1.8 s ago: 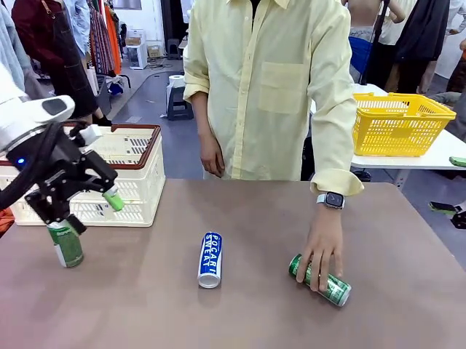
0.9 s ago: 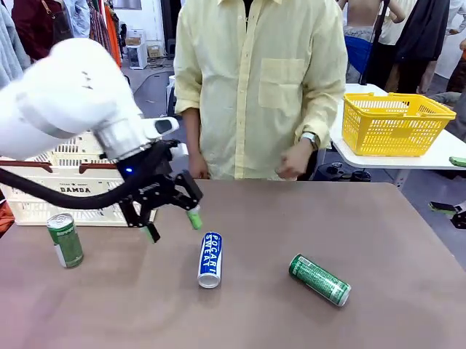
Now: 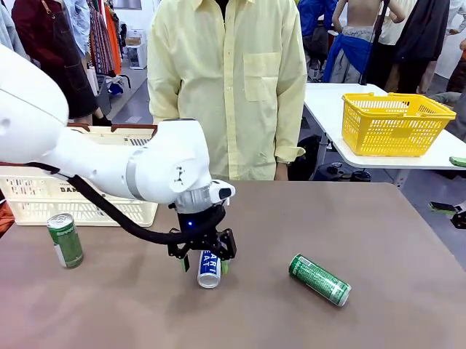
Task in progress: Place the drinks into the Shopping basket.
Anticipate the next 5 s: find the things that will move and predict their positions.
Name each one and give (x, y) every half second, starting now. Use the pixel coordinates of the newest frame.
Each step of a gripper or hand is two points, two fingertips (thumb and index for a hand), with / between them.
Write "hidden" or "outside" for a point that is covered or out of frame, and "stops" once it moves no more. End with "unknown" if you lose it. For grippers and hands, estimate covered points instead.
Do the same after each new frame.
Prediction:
blue Pocari Sweat can: (210, 260) (210, 260) (210, 260) (205, 247) (173, 216) (133, 194) (129, 190) (109, 154) (111, 145) (118, 155) (121, 171)
hand on the right: (273, 191)/(276, 201) (276, 192)/(279, 202) (280, 193)/(283, 203) (294, 193)/(297, 203) (298, 194)/(300, 205) (299, 194)/(301, 204) (296, 193)/(299, 203) (294, 192)/(296, 202) stops
robot's left gripper: (223, 270)/(188, 268) (224, 268)/(189, 265) (222, 268)/(197, 267) (220, 265)/(199, 264) (191, 211)/(168, 210) (145, 205)/(117, 205) (145, 200)/(118, 200) (115, 155)/(94, 155) (124, 152)/(105, 153) (128, 159)/(109, 159) (133, 177)/(114, 178)

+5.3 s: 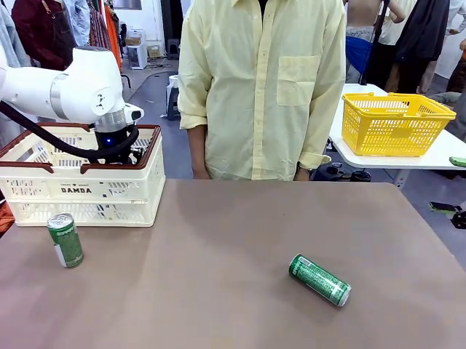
blue Pocari Sweat can: (119, 183) (120, 185) (119, 190) stops
robot's left gripper: (130, 181)/(112, 181) (132, 181)/(111, 181) (134, 171)/(103, 171) (129, 147)/(95, 150) (100, 137)/(64, 155) (10, 176)/(3, 212) outside outside outside (8, 221)/outside (39, 221)/outside

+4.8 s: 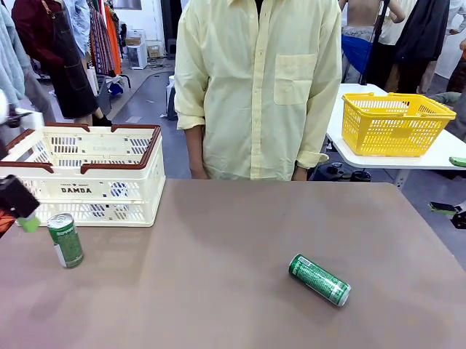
green soda can: (66, 241) (66, 241) (66, 241) (66, 241) (66, 241) (66, 241) (66, 241) (62, 236) (35, 167) (21, 118) (35, 126)
robot's left gripper: (26, 227)/outside (37, 222)/outside (52, 215)/(7, 212) (71, 212)/(31, 211) (84, 223)/(47, 221) (85, 230)/(48, 227) (74, 239)/(51, 235) (72, 235)/(49, 232) (18, 154)/outside (34, 111)/(11, 112) (41, 120)/(18, 120)

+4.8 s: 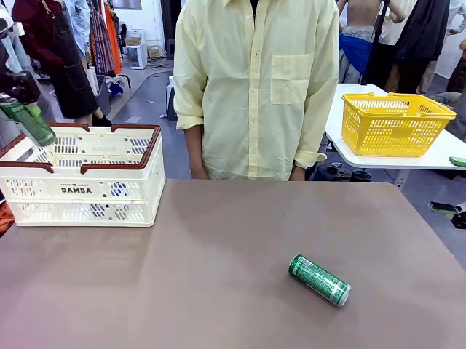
green soda can: (29, 121) (44, 133) (53, 153) (63, 177) (65, 186) (70, 199) stops
robot's left gripper: (36, 115)/(13, 116) (54, 128)/(33, 128) (62, 152)/(42, 151) (71, 176)/(52, 175) (71, 172)/(47, 170) (61, 138)/(29, 140) (18, 86)/outside outside outside stops

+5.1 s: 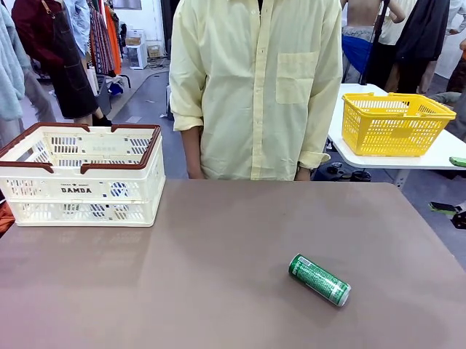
green soda can: (320, 280) (320, 280) (320, 280) (320, 280) (320, 280) (320, 280) (320, 280) (321, 279) (318, 271) (291, 243) (211, 253)
robot's right gripper: (431, 203)/(450, 160) (365, 228)/(351, 193) (361, 257)/(324, 246) (364, 253)/(327, 247) (337, 256)/(322, 273) (330, 259)/(318, 280) (325, 266)/(311, 287) (321, 277)/(312, 291) (322, 281)/(314, 291) (286, 253)/(272, 256) (201, 257)/(186, 259)

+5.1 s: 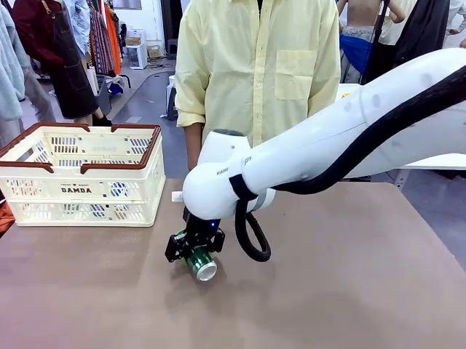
robot's left gripper: outside outside outside outside outside outside outside outside (4, 112)/outside (152, 179)/(110, 201) (212, 239)/(168, 244)
robot's right gripper: (199, 261)/(185, 264) (203, 267)/(188, 271) (211, 264)/(183, 271) (214, 259)/(182, 267) (231, 230)/(199, 234) (330, 190)/(313, 164) (452, 201)/(465, 164) (437, 200)/(447, 163) stops

